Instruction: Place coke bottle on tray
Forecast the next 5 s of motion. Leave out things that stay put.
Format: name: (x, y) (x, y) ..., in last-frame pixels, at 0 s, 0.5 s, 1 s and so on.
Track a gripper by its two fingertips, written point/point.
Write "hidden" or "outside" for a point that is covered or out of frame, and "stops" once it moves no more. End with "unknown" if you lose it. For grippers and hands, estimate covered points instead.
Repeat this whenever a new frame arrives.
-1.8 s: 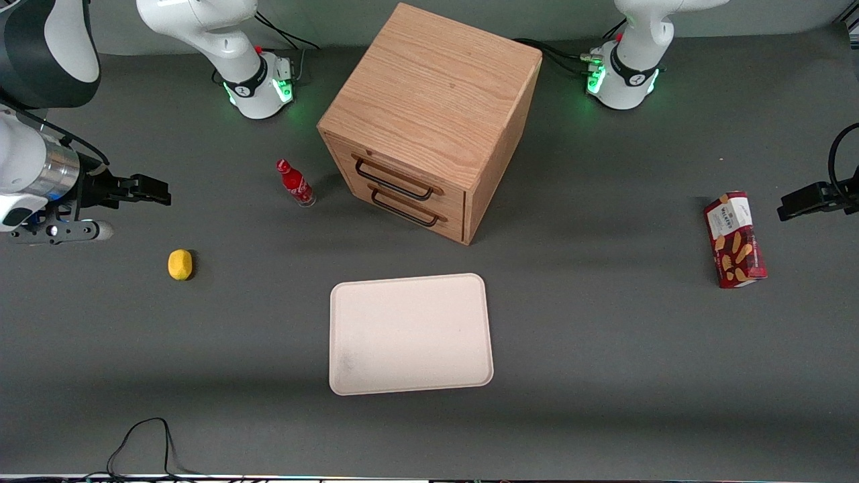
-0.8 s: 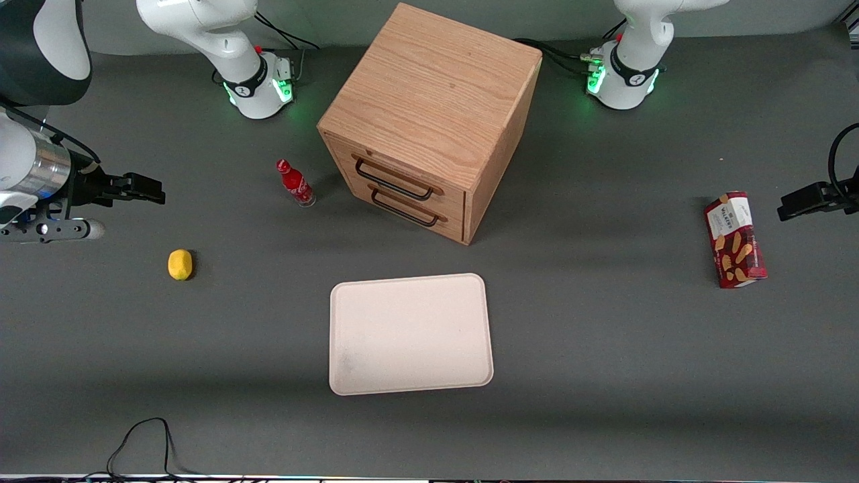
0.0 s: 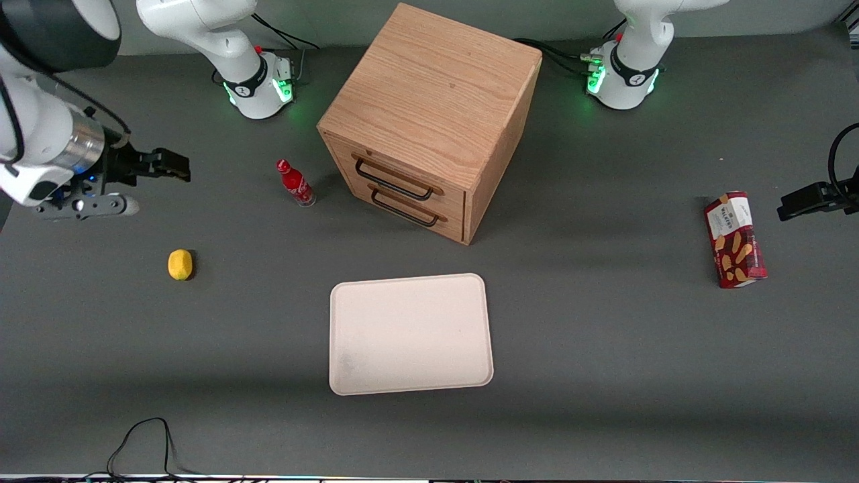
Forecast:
gripper: (137, 182)/(187, 178) (168, 138)/(217, 134) (209, 119)/(253, 115) (229, 141)/(270, 138) (252, 159)/(289, 158) (267, 167)/(303, 166) (269, 168)/(304, 167) (271, 170)/(304, 169) (280, 171)/(297, 170) (282, 171)/(294, 171) (267, 173)/(280, 173)

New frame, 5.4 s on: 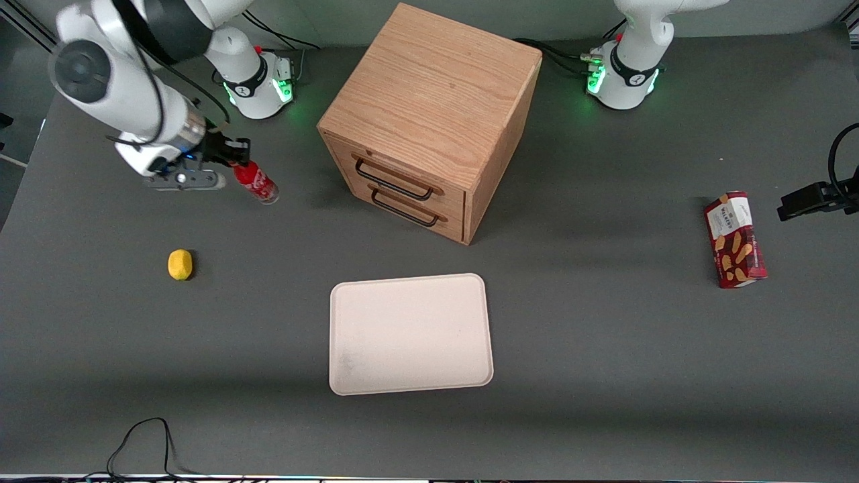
red coke bottle: (255, 180) (222, 182) (238, 239) (274, 297) (303, 328) (316, 340) (329, 352) (339, 360) stops
gripper: (230, 162)/(245, 162) (193, 159)/(210, 159) (211, 225)/(228, 226) (253, 283)/(269, 283) (281, 318)/(296, 317) (305, 338)/(319, 337) (314, 344)/(328, 343) (320, 346)/(334, 345) (322, 347)/(337, 346) (308, 346)/(348, 345) (309, 346)/(350, 344)

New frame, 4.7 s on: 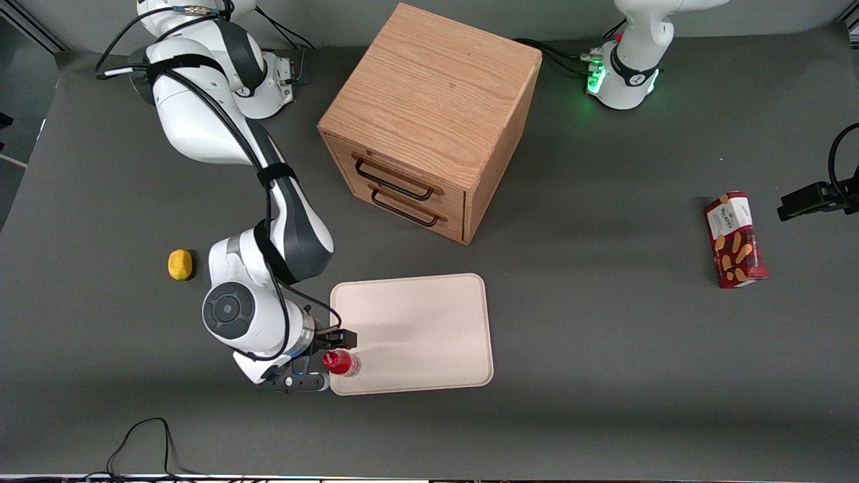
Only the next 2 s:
gripper: (308, 347)/(349, 345) (296, 328)/(338, 327) (217, 277)/(260, 277) (166, 206)/(212, 204) (127, 188)/(171, 188)

